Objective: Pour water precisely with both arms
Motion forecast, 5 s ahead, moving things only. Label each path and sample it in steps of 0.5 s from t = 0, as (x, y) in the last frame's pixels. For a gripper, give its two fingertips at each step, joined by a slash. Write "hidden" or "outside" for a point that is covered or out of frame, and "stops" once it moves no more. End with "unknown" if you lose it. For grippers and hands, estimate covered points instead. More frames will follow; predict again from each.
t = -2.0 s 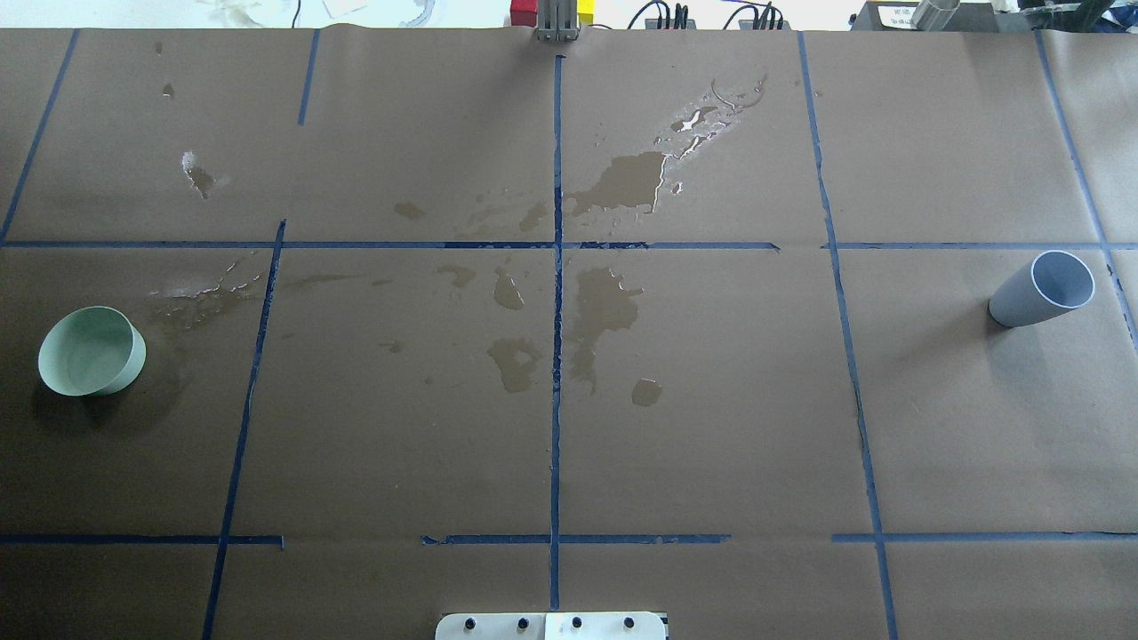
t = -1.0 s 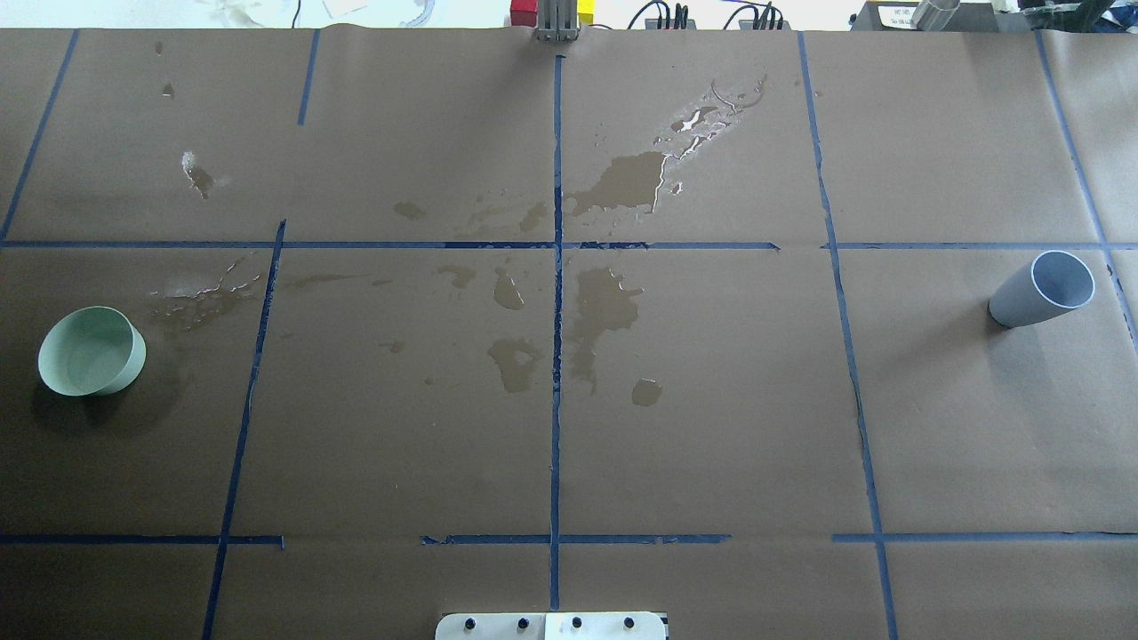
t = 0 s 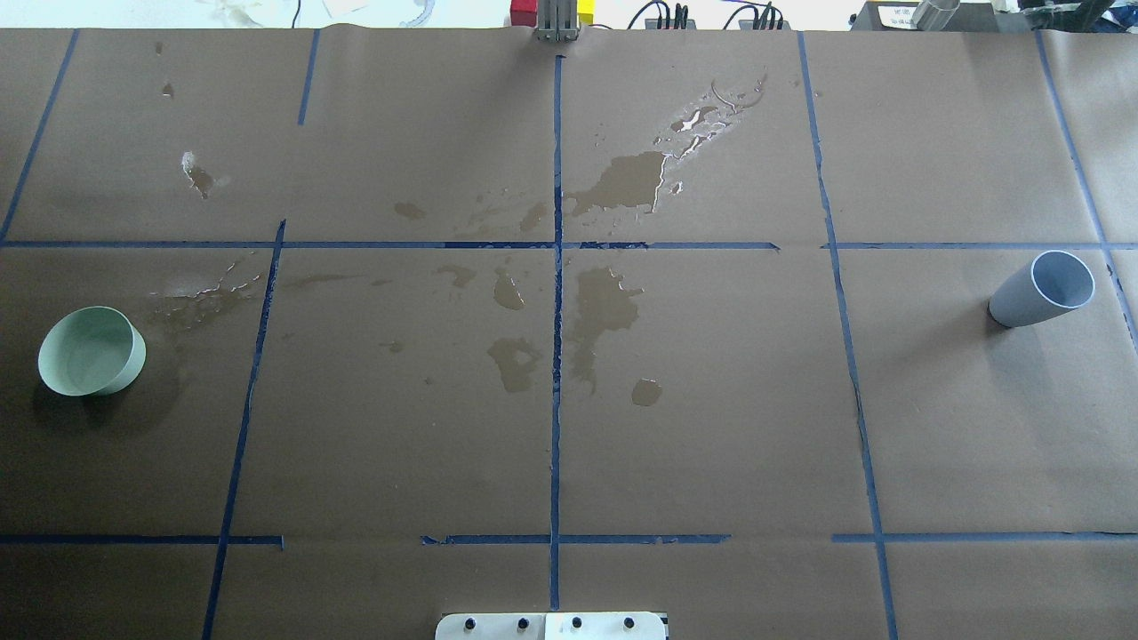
light green bowl: (91, 352) (91, 352) (91, 352) (91, 352) (91, 352) (94, 338) (147, 316) (310, 316) (452, 335) (533, 346) (558, 344)
robot's left gripper: outside outside outside/(36, 339) (7, 339)/(73, 340) (35, 342)/(74, 343) (55, 343)/(63, 343) (106, 323)/(108, 323) (268, 324)/(269, 323) (424, 349)/(426, 348) (495, 360)/(497, 360) (517, 357)/(519, 357)

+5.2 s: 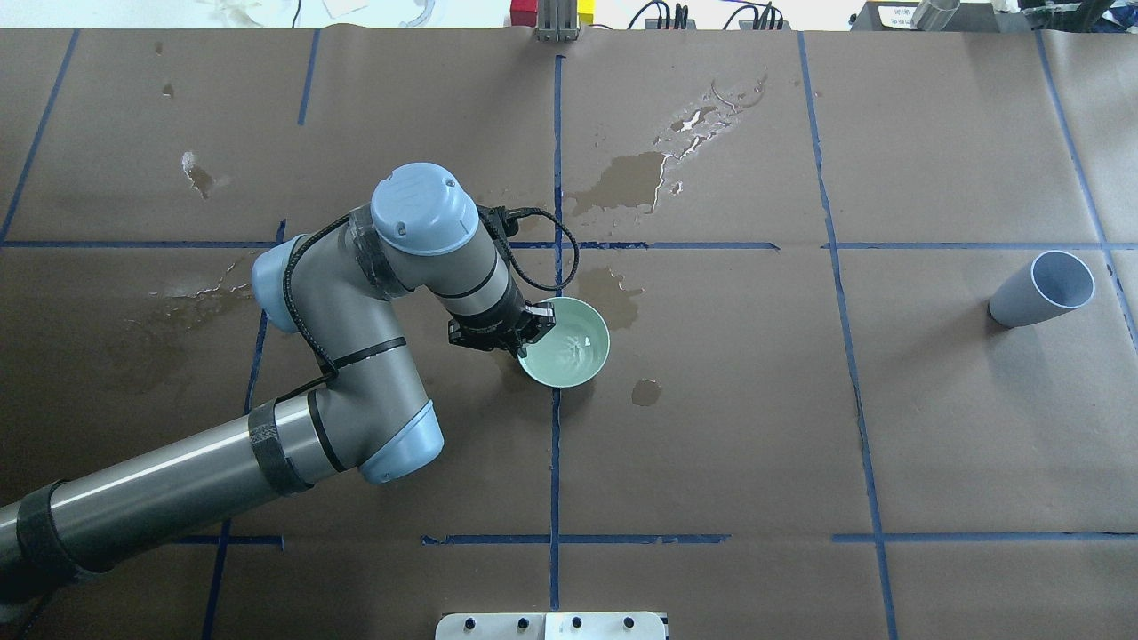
robot's left gripper: (520, 354)/(522, 353) (522, 350)/(524, 350) (511, 350)/(540, 346) (496, 338)/(561, 326) (480, 333)/(546, 318) (453, 332)/(518, 317) (443, 329)/(508, 314) stops
robot's right gripper: outside outside outside outside (1099, 351)/outside (1050, 374)/(1109, 362) (1060, 364)/(1114, 356) (1071, 338)/(1133, 330) (1052, 342)/(1119, 330) (1039, 356)/(1109, 342) (1020, 347)/(1088, 337)

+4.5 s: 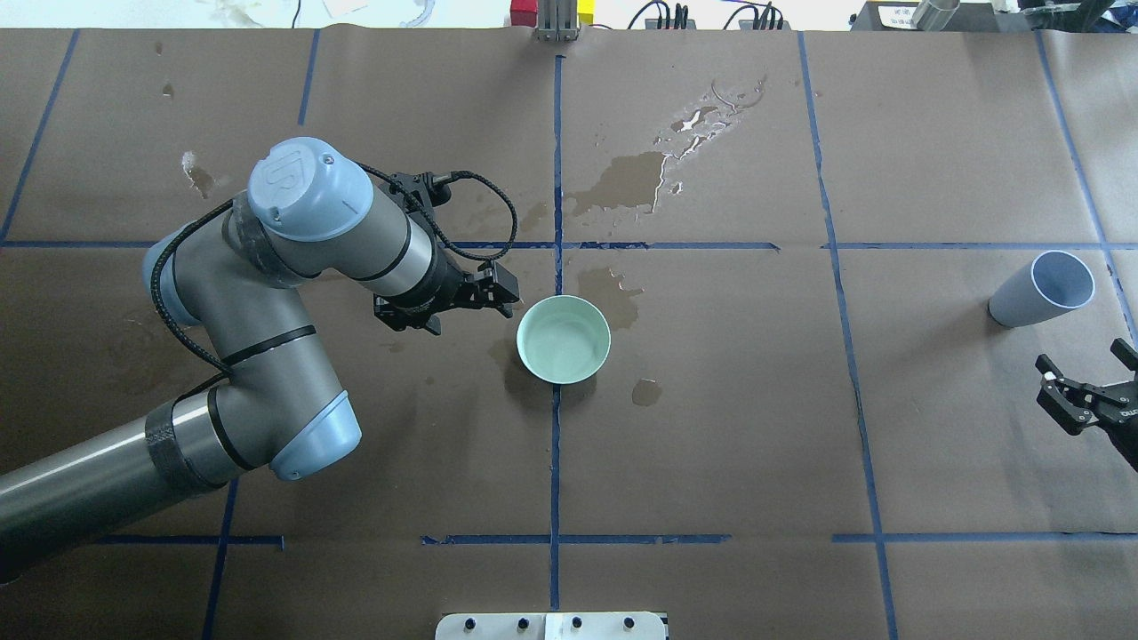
tall blue cup: (1042, 288) (1042, 288) (1042, 288) (1042, 288) (1042, 288) (1042, 288) (1041, 288) (1038, 287) (1037, 285) (1026, 275) (1004, 256)
robot's right gripper: (1037, 356)/(1106, 342) (1021, 347)/(1088, 337) (1012, 347)/(1075, 338) (1022, 332)/(1086, 325) (1018, 317)/(1083, 312) (1016, 314)/(1079, 308) (1007, 311)/(1071, 305) (986, 298)/(1049, 292) (994, 285)/(1057, 279) (988, 272)/(1049, 266) (966, 250)/(1021, 241)

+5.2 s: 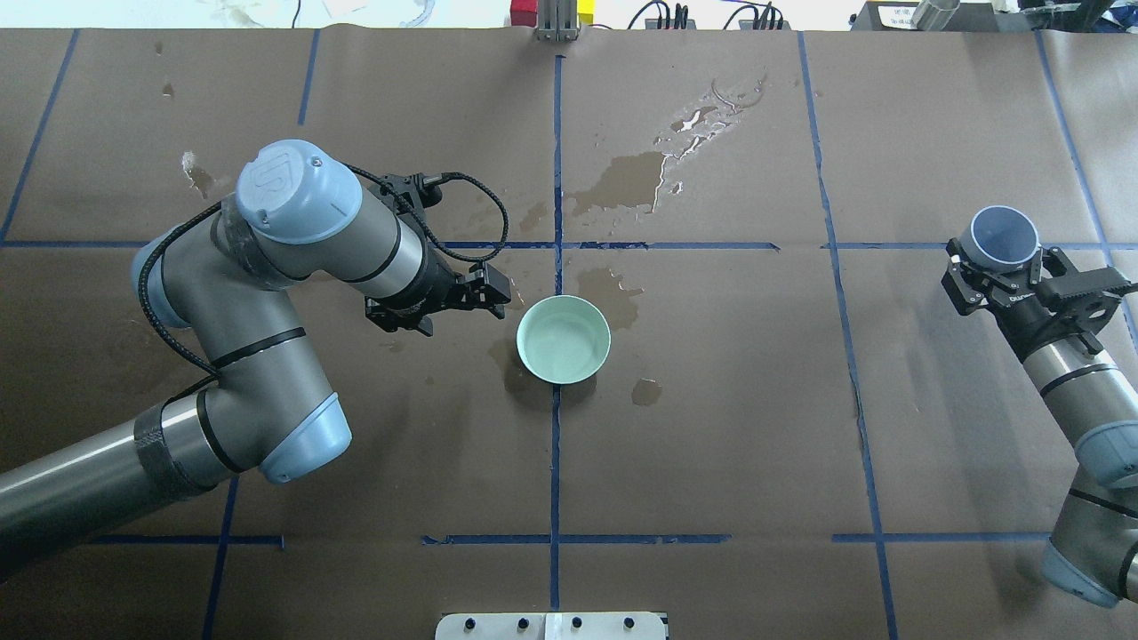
tall blue cup: (992, 245) (908, 219) (749, 226) (664, 257) (639, 272) (635, 287) (639, 297) stops
robot's left gripper: (434, 329)/(500, 313) (433, 324)/(498, 308) (419, 317)/(485, 299) (410, 313)/(475, 295) stops
robot's right gripper: (946, 241)/(1002, 230) (859, 225)/(915, 210) (720, 235)/(776, 217) (635, 265)/(692, 244) (613, 284)/(666, 260) (617, 295)/(662, 264) (618, 310)/(654, 276) (621, 311)/(646, 274) (625, 312)/(645, 275) (622, 309)/(646, 272) (612, 301)/(655, 271)

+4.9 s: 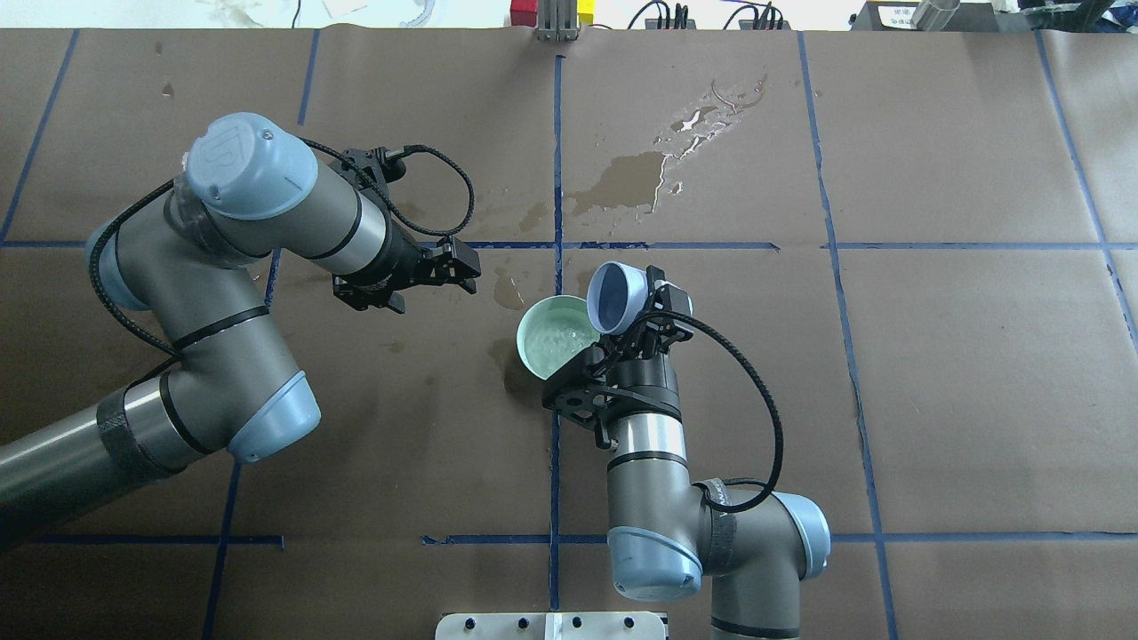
tall blue cup: (635, 300) (671, 294) (747, 293) (895, 299) (996, 298) (1025, 305) (1027, 308) (1019, 308) (1011, 308) stops
robot's left gripper: (407, 307)/(471, 289) (406, 306)/(470, 288) (400, 301)/(465, 282) (381, 302)/(446, 283) stops
robot's right gripper: (614, 304)/(652, 271) (616, 291)/(674, 271) (701, 288)/(761, 280) (855, 292)/(913, 288) (957, 285)/(1014, 287) (991, 293)/(1046, 296) (979, 296)/(1033, 299) (967, 295)/(1020, 299) (968, 296)/(1032, 300) (973, 292)/(1040, 295) (988, 287)/(1058, 288)

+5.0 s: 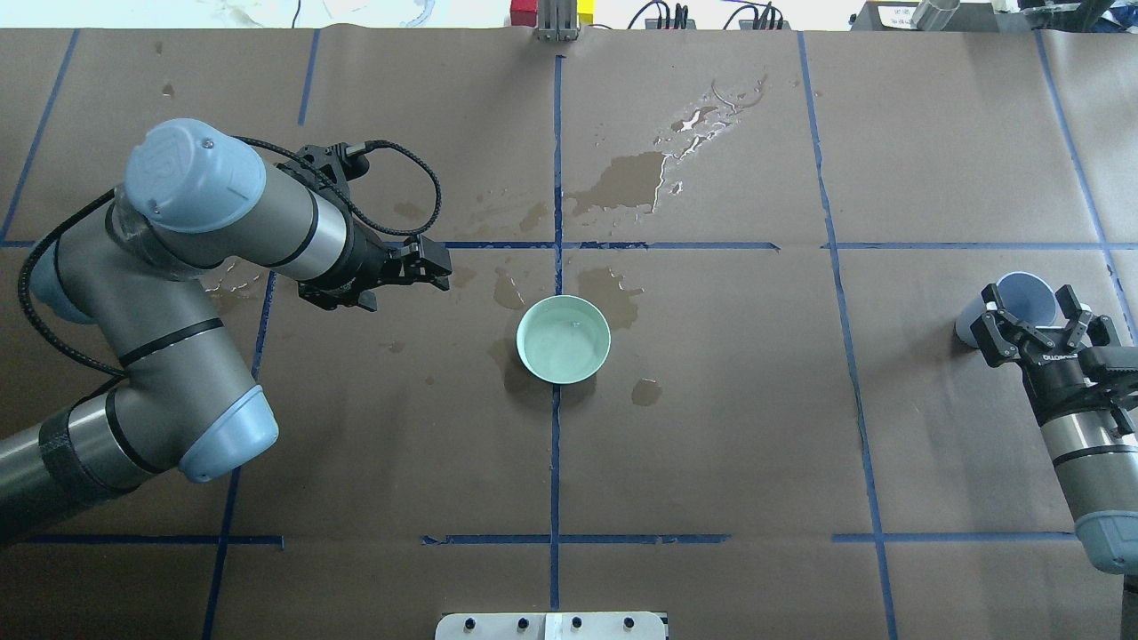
robot's left gripper: (378, 304)/(444, 285) (378, 304)/(444, 285) (377, 306)/(442, 287) (378, 309)/(443, 290) (397, 332)/(462, 315) (426, 356)/(492, 337) (438, 357)/(504, 339) (458, 375)/(524, 360) (467, 378)/(532, 364) (488, 371)/(547, 357) (507, 362)/(545, 353)
robot's right gripper: (990, 287)/(1059, 288) (1006, 282)/(1078, 282) (1010, 261)/(1084, 257) (1023, 233)/(1094, 227) (1082, 192)/outside outside outside outside outside outside outside

